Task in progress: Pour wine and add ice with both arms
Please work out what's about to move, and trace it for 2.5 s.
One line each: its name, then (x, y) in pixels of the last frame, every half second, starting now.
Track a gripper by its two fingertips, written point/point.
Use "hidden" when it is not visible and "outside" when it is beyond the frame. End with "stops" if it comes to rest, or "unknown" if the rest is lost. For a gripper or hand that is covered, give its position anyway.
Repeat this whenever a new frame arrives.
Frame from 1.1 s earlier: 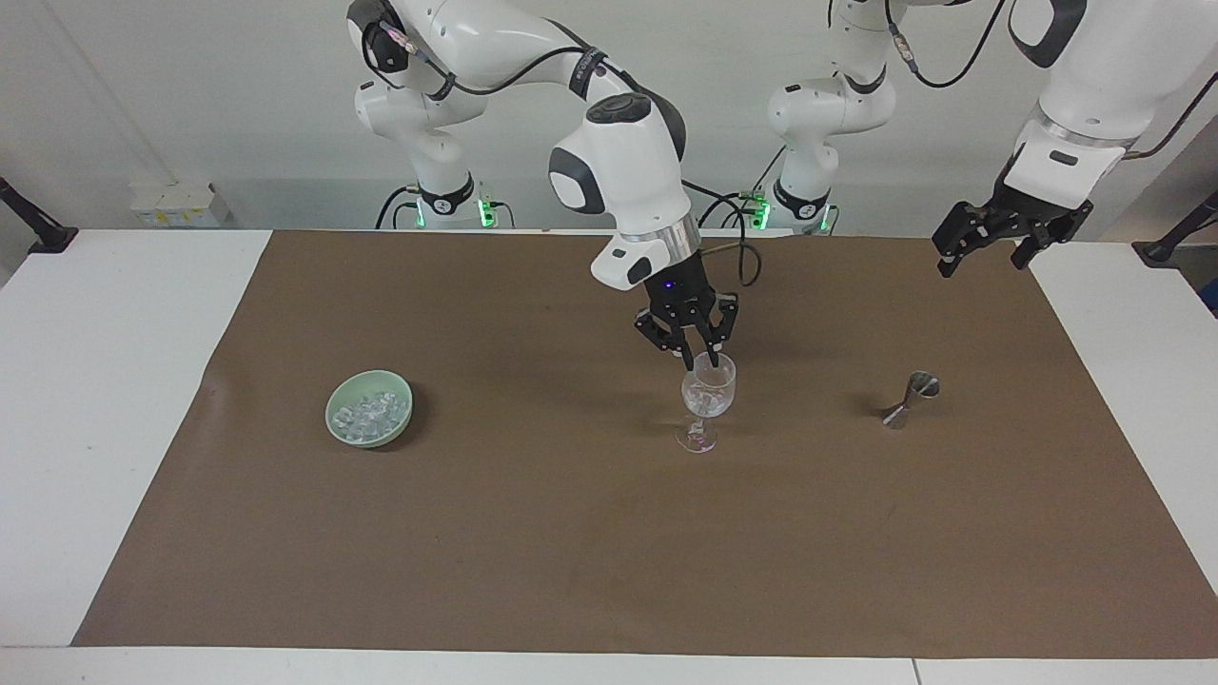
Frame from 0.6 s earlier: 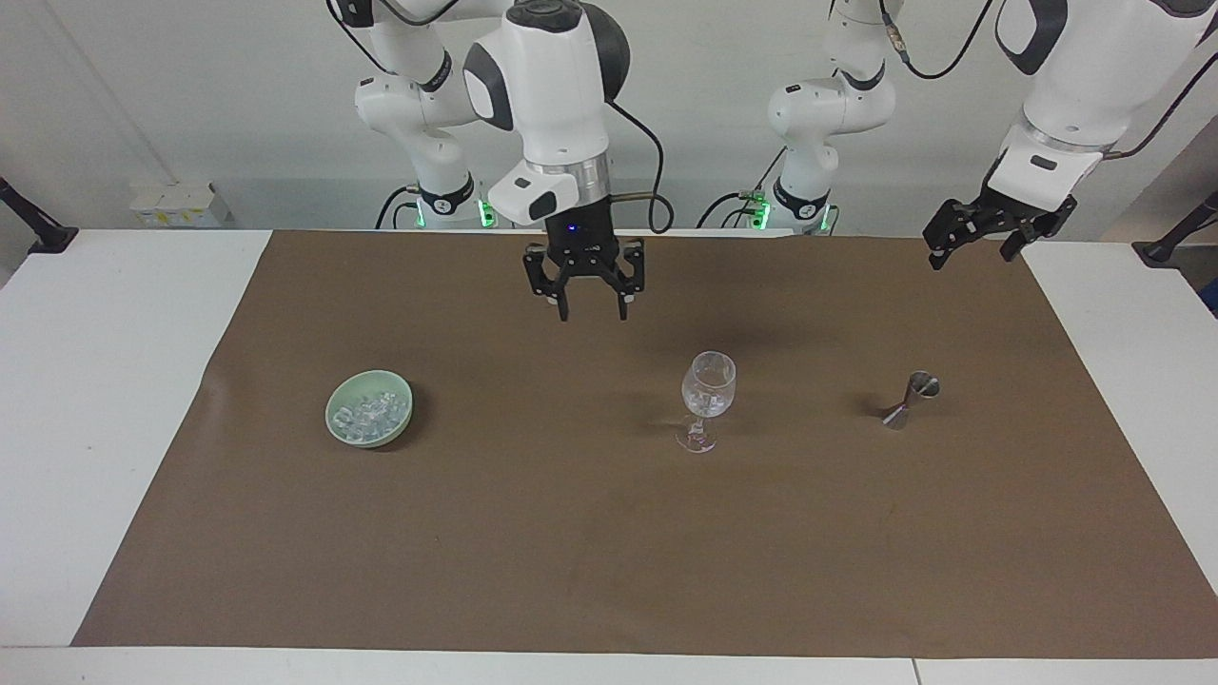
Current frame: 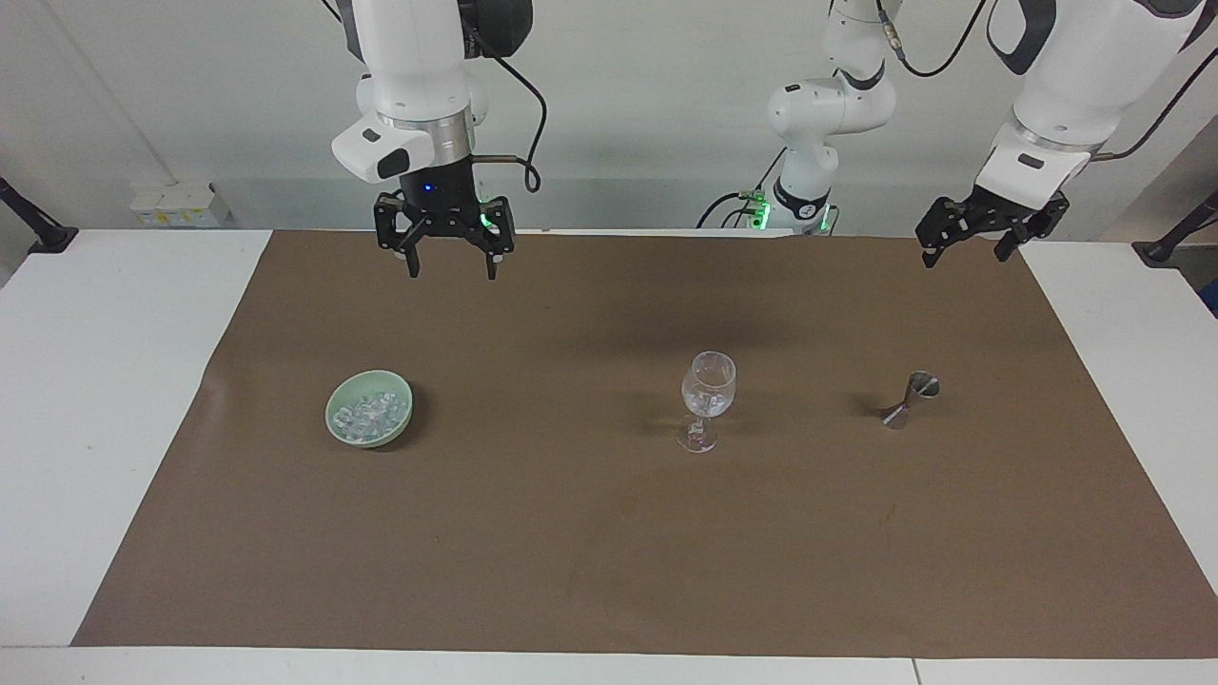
robot's left gripper: (931, 262)/(998, 256) (933, 262)/(1000, 257) (925, 262)/(991, 259) (914, 260)/(978, 261) (907, 260)/(972, 261) (902, 259)/(967, 261)
robot's right gripper: (420, 273)/(491, 275) (365, 257)/(436, 261) (315, 224)/(386, 227) (328, 227)/(399, 230) stops

